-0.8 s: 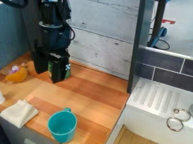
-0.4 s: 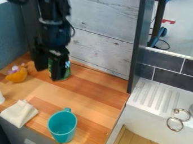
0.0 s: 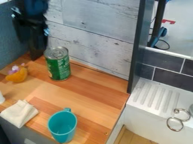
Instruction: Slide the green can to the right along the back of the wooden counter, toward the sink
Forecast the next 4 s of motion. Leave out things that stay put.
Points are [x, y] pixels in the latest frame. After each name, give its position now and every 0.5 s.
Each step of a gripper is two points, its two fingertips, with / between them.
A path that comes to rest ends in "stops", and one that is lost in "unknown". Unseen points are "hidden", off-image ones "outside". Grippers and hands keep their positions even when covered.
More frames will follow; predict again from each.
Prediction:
green can: [58, 63] [58, 63] [58, 63] [58, 63] [68, 68] [82, 74] [95, 81] stops
black robot gripper: [24, 42]/[39, 50] [17, 32]/[31, 39] [23, 38]/[35, 45] [31, 48]/[40, 54] [44, 54]/[54, 59] [58, 58]/[69, 64] [73, 63]/[85, 69] [56, 47]/[71, 53] [24, 51]/[38, 59]

